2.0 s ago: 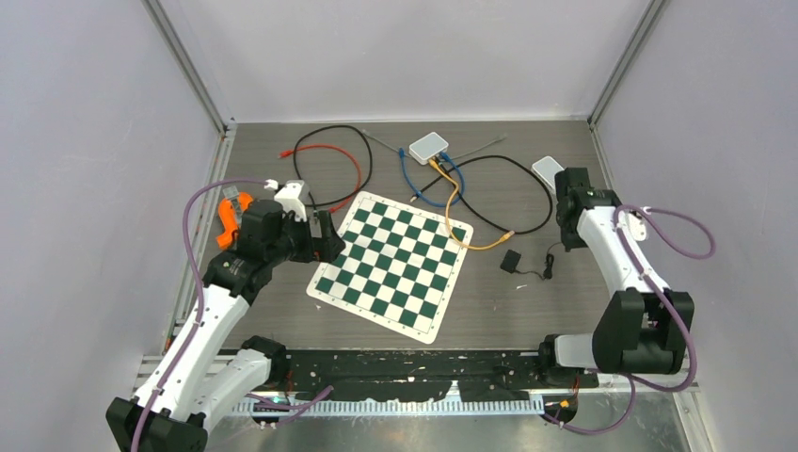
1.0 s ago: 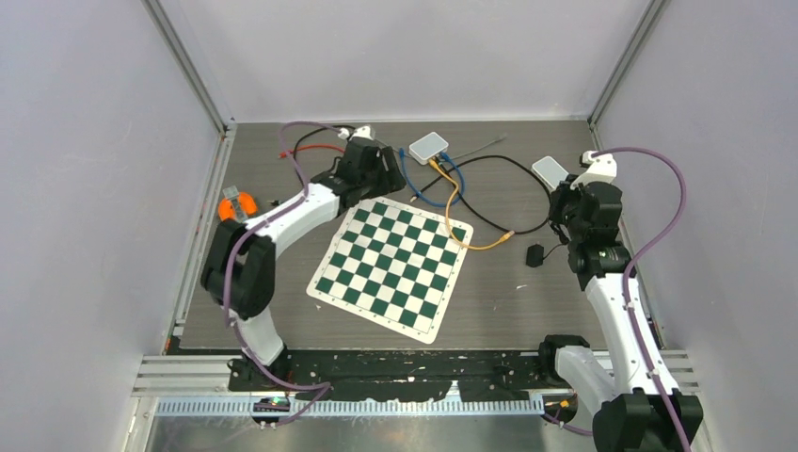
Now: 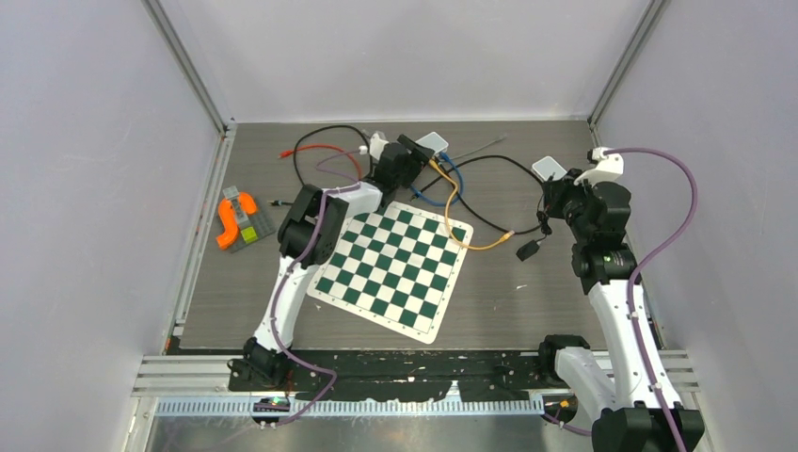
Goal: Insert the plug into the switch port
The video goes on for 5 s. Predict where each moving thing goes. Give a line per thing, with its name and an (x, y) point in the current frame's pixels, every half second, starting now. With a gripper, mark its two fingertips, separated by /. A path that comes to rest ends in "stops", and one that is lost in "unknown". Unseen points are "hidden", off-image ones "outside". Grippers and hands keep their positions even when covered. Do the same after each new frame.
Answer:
white network switch: (429, 147) (430, 146) (431, 145) (425, 143) (426, 141) (445, 140) (455, 150) (456, 156) (454, 164) (452, 171) (451, 171)
black power adapter with cord and plug: (535, 237) (533, 234) (531, 231) (531, 228) (532, 222) (550, 204) (530, 208) (523, 205) (513, 206) stops
yellow ethernet cable: (460, 215) (460, 214) (460, 214) (450, 216) (445, 220) (442, 227) (438, 232) (428, 237) (422, 242) stops
blue ethernet cable: (433, 181) (433, 180) (433, 180) (425, 181) (422, 185) (424, 188) (425, 193) (424, 195) stops
black ethernet cable: (491, 195) (491, 195) (491, 195) (487, 196) (486, 198) (485, 210) (486, 224) (485, 232) (483, 238) stops
robot's left gripper: (419, 169)/(432, 151) (424, 162)/(431, 147) (421, 161)/(424, 153) (409, 158)/(411, 153) (413, 157)/(416, 152) (427, 153)/(430, 150) (433, 158)/(436, 156) (433, 161)/(435, 160) (430, 170)/(432, 169) stops
robot's right gripper: (548, 184)/(548, 184) (551, 177)/(551, 177) (551, 176)/(551, 176) (551, 173)/(551, 173) (547, 154)/(548, 154) (564, 147)/(565, 146) (526, 179)/(526, 179) (504, 182)/(504, 182) (494, 178)/(494, 178) (483, 173)/(483, 173) (484, 177)/(484, 177)

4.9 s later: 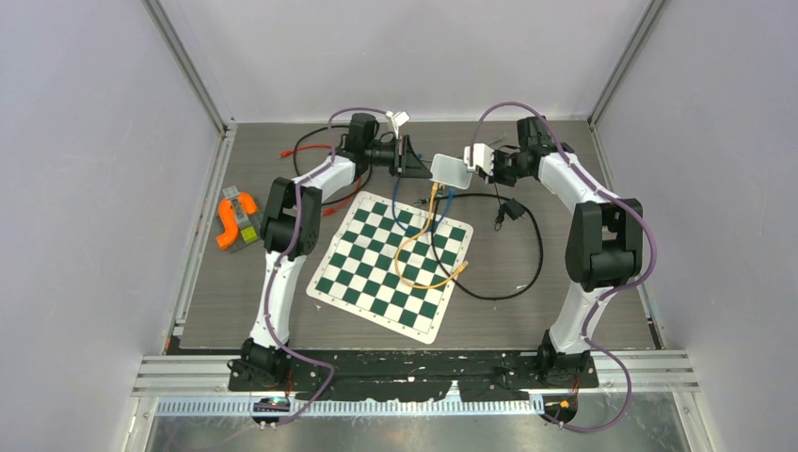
robot's right gripper: (485, 177)/(485, 177) (479, 179)/(479, 178) (478, 177)/(478, 177) (475, 177)/(475, 177) (473, 172)/(473, 172) (474, 169)/(474, 168) (473, 168)/(473, 168) (474, 165)/(474, 165) stops

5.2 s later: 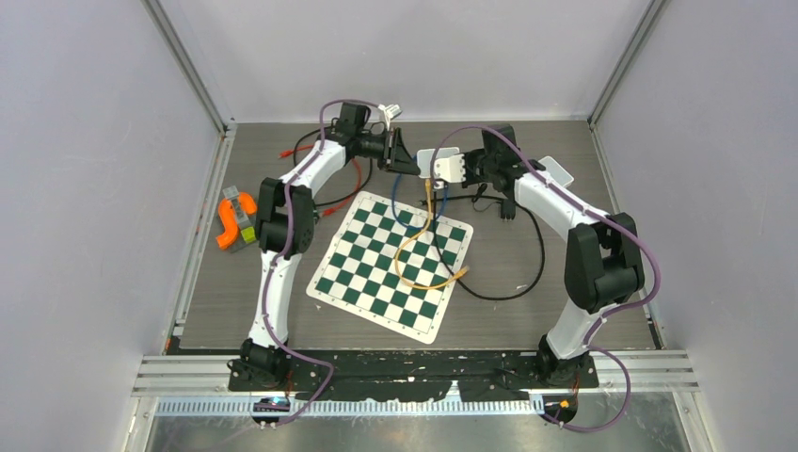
white network switch: (439, 162) (439, 163) (440, 172) (442, 177) stops
robot's left gripper: (420, 173)/(422, 171) (420, 174)/(420, 174) (423, 168)/(423, 167) (430, 171)/(431, 170) (406, 175)/(419, 169) (415, 179)/(428, 171) (415, 180)/(428, 170) (421, 184)/(434, 175) (423, 182)/(433, 172) (435, 172)/(441, 163) (420, 174)/(427, 167)
robot's right gripper: (468, 161)/(468, 160) (466, 157)/(466, 157) (468, 165)/(468, 165) (449, 166)/(449, 166) (464, 160)/(472, 153) (455, 162)/(468, 162) (454, 173)/(464, 174) (450, 176)/(456, 177) (452, 176)/(457, 178) (456, 175)/(460, 177) (457, 170)/(468, 171)

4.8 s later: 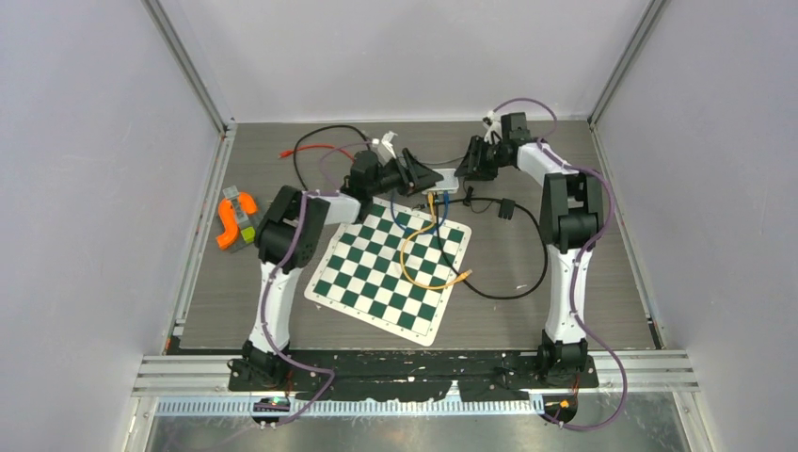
white network switch: (439, 181) (439, 181) (438, 181) (436, 180) (435, 180) (435, 180) (436, 177) (439, 163) (429, 170) stops
yellow ethernet cable: (424, 247) (424, 247) (424, 247) (424, 247) (424, 247) (424, 247) (424, 247) (420, 243) (412, 250) (409, 248) (406, 247)
robot's left gripper: (434, 182)/(441, 175) (386, 166)/(398, 161) (379, 196)/(392, 191) (381, 198)/(394, 193) (381, 201)/(394, 196) (380, 202)/(393, 197) (377, 200)/(392, 195) (390, 167)/(406, 164) (398, 170)/(413, 166) (406, 169)/(418, 162) (414, 162)/(417, 159)
robot's right gripper: (455, 175)/(465, 178) (462, 176)/(469, 161) (466, 193)/(463, 166) (457, 197)/(452, 170) (452, 192)/(446, 165) (450, 195)/(443, 168) (451, 190)/(446, 170) (454, 174)/(451, 151) (444, 181)/(440, 157) stops

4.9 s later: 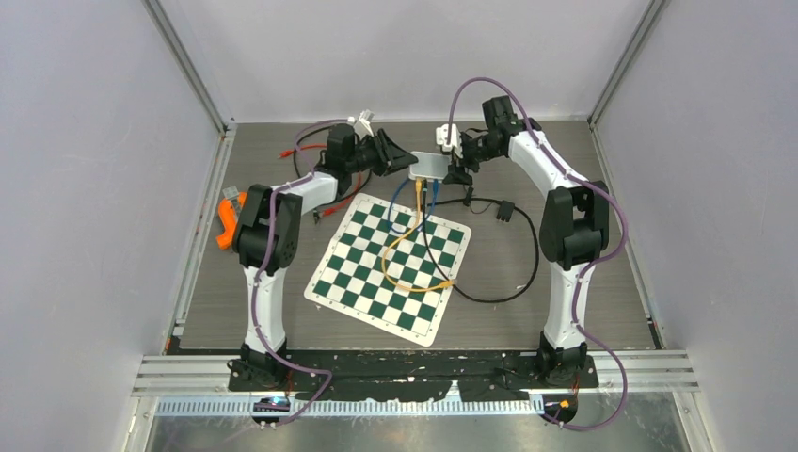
white network switch: (429, 166) (426, 160) (425, 160) (423, 165) (420, 168) (420, 169) (419, 170) (419, 174) (420, 179) stops
black power adapter with cord and plug: (490, 204) (490, 204) (490, 204) (490, 204) (490, 204) (490, 205) (490, 207) (490, 214) (489, 223) (489, 228) (487, 230)
yellow ethernet cable: (407, 247) (404, 241) (403, 240) (401, 244) (399, 246) (398, 247) (397, 247) (390, 250) (381, 254) (377, 256) (375, 257)
blue ethernet cable: (411, 206) (410, 203) (408, 202) (407, 205) (405, 208) (405, 209) (404, 210) (402, 212) (399, 216) stops
black ethernet cable: (478, 246) (476, 243) (475, 243) (473, 246) (473, 247) (472, 248) (471, 248) (468, 254) (463, 260) stops
robot's left gripper: (413, 163)/(417, 159) (411, 151)/(414, 149) (409, 153)/(412, 151) (405, 161)/(408, 159) (402, 163)/(405, 161) (402, 162)/(404, 159) (400, 164)/(402, 161) (405, 159)/(408, 157) (405, 170)/(406, 168) stops
robot's right gripper: (443, 180)/(441, 156) (443, 166)/(452, 145) (479, 128)/(496, 129) (468, 151)/(485, 153) (465, 157)/(480, 160) (465, 166)/(477, 168) (474, 168)/(474, 168) (492, 150)/(492, 150) (467, 181)/(467, 181) (455, 197)/(455, 197) (449, 201)/(449, 201)

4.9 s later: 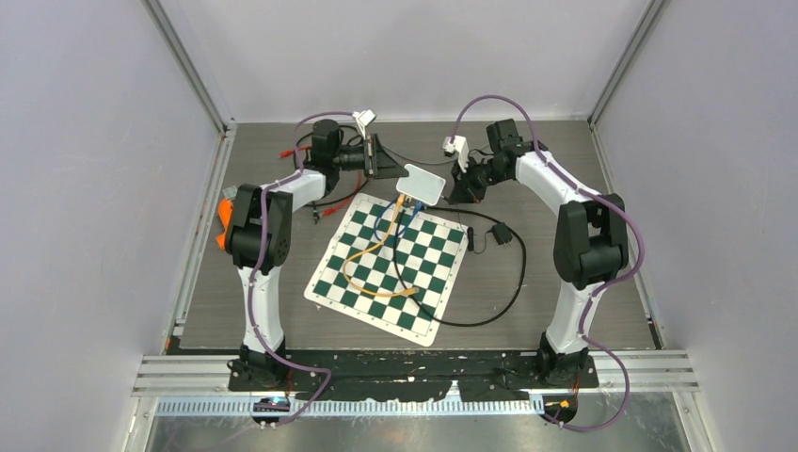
white network switch: (420, 185) (420, 187) (419, 190) (419, 187) (419, 186) (419, 186) (422, 184) (411, 187) (390, 182) (375, 178) (375, 177)
yellow ethernet cable: (375, 257) (373, 258) (369, 260) (369, 260) (369, 260) (369, 260) (369, 260) (365, 260) (356, 260) stops
blue ethernet cable: (400, 218) (399, 219) (397, 220) (397, 218) (398, 217) (399, 218) (401, 218) (398, 218) (388, 215) (382, 214) (382, 214)
black ethernet cable: (459, 265) (457, 266) (454, 268) (453, 268) (453, 267) (453, 268) (453, 269) (451, 271) (445, 266) stops
robot's left gripper: (406, 173)/(407, 172) (405, 176)/(407, 175) (405, 177)/(406, 176) (406, 173)/(407, 172) (406, 173)/(407, 172) (406, 175)/(407, 174) (409, 171)/(410, 170) (397, 176)/(398, 175) (358, 173)/(360, 171) stops
robot's right gripper: (450, 201)/(450, 201) (450, 196)/(450, 196) (450, 202)/(450, 202) (449, 202)/(449, 202) (448, 201)/(448, 200) (449, 198)/(449, 198) (447, 197)/(447, 197) (451, 197)/(461, 187) (444, 188)/(454, 185) (429, 196)/(437, 194) (432, 199)/(435, 199)

